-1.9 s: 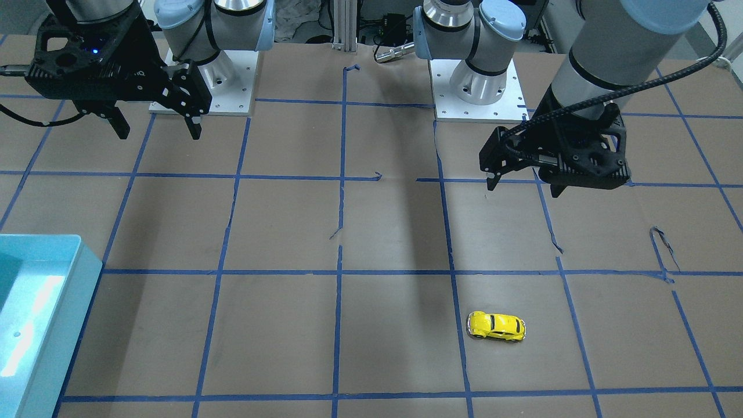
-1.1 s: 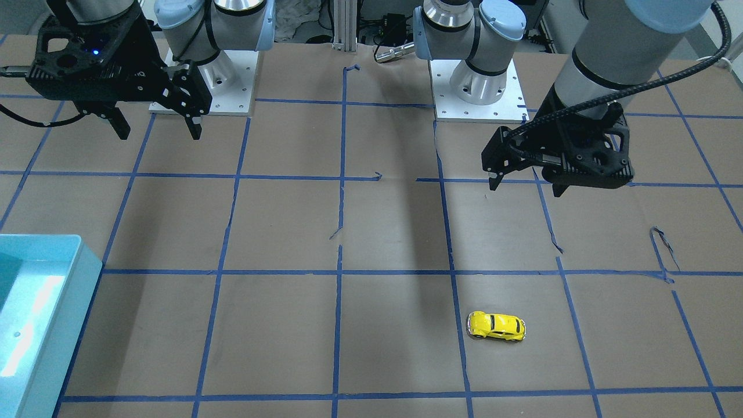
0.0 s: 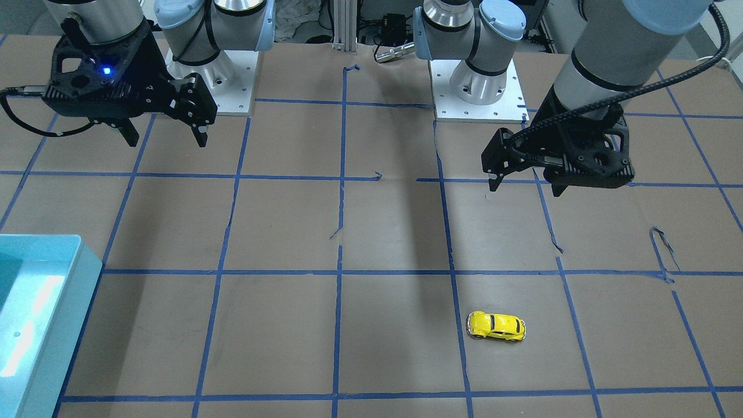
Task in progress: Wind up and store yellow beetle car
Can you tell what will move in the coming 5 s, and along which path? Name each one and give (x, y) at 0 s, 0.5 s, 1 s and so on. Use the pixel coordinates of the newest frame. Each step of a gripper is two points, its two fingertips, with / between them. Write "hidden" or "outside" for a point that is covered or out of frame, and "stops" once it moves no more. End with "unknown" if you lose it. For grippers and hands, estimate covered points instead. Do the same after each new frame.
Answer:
robot's left gripper: (551, 191)/(494, 186) (551, 191)/(494, 188) (551, 192)/(494, 189) (549, 193)/(493, 189) (548, 192)/(491, 188) (547, 192)/(491, 188) (546, 191)/(490, 187) (545, 210)/(492, 213) (526, 238)/(493, 267) (522, 265)/(505, 303) (509, 283)/(500, 324)

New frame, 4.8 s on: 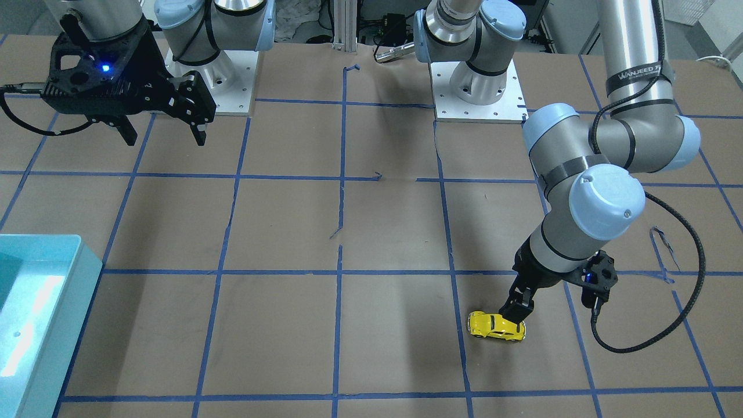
yellow beetle toy car: (497, 326) (497, 326) (497, 326) (487, 328) (469, 332) (457, 334) (457, 334) (458, 334) (478, 334) (503, 334) (522, 333)
robot's left gripper: (513, 276)/(503, 317) (501, 296)/(493, 336) (497, 308)/(490, 341) (498, 324)/(495, 344) (472, 327)/(472, 348) (451, 324)/(452, 345) (451, 323)/(452, 345) (460, 326)/(462, 347) (480, 326)/(482, 347) (503, 325)/(505, 346) (532, 324)/(535, 345)

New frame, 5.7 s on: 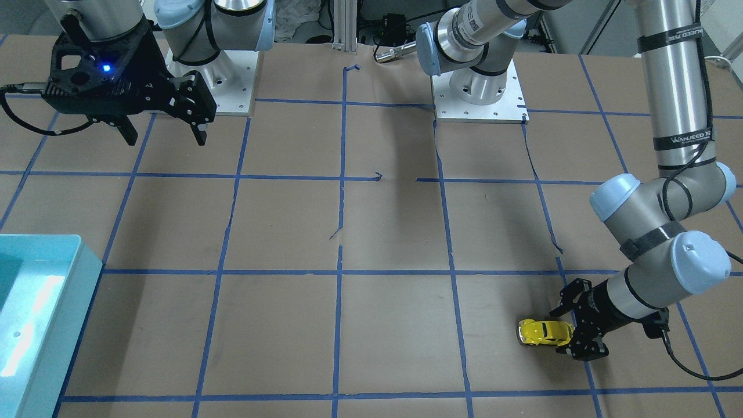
yellow beetle toy car: (546, 332) (453, 328) (307, 320) (126, 310) (121, 310) (122, 310) (122, 310) (122, 310) (122, 310) (123, 307) (124, 303)
robot's left gripper: (551, 319)/(557, 349) (566, 304)/(570, 346) (611, 272)/(581, 303) (636, 222)/(588, 239) (629, 177)/(577, 188) (602, 167)/(548, 174) (588, 163)/(533, 165) (577, 163)/(519, 159) stops
robot's right gripper: (201, 141)/(138, 141) (201, 141)/(138, 141) (202, 141)/(139, 141) (203, 140)/(140, 141) (203, 146)/(139, 156) (195, 182)/(151, 224) (132, 261)/(114, 312) (113, 289)/(108, 336) (119, 292)/(111, 338) (123, 285)/(113, 328) (123, 288)/(116, 313)

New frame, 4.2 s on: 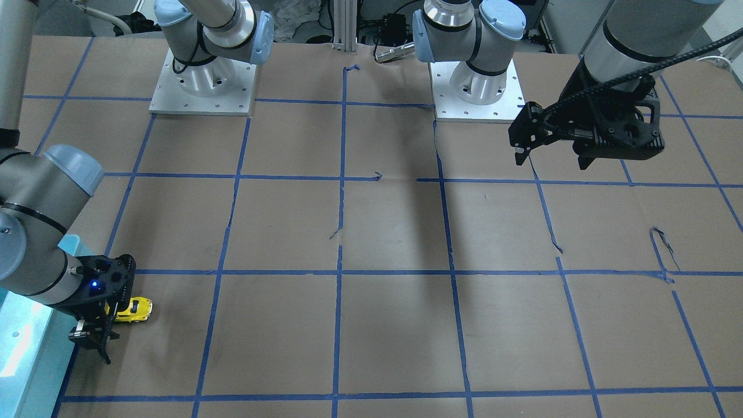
yellow beetle toy car: (122, 310) (123, 306) (121, 302) (77, 305) (32, 307) (2, 311) (5, 318) (9, 325) stops
robot's right gripper: (123, 289)/(114, 334) (123, 283)/(113, 324) (122, 289)/(116, 310) (118, 274)/(109, 297) (8, 283)/outside outside outside (14, 259)/outside (180, 191)/(133, 234) (280, 122)/(221, 142) (243, 146)/(180, 157)

